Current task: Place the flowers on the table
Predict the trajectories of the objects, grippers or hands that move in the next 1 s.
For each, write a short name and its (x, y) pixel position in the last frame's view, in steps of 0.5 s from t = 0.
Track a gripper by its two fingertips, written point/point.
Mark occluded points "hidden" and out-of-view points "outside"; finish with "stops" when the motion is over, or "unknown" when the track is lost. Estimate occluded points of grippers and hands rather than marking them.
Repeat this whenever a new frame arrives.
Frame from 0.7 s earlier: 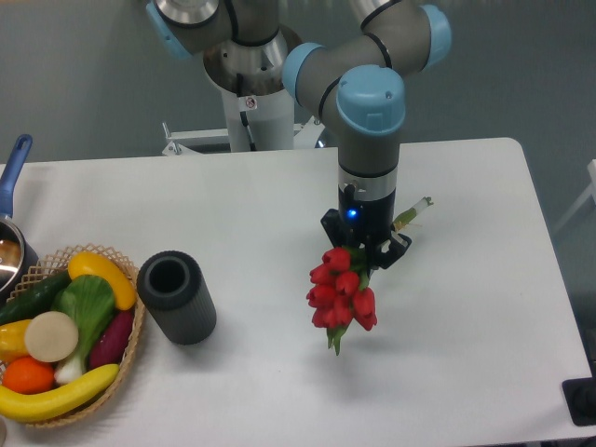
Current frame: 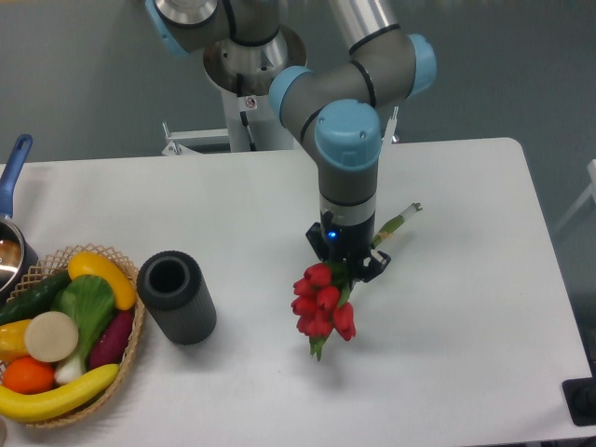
red tulip bouquet: (339, 286) (315, 301) (308, 331)
black robot gripper: (339, 273)/(354, 280) (317, 289)/(331, 296) (297, 294)/(330, 313)

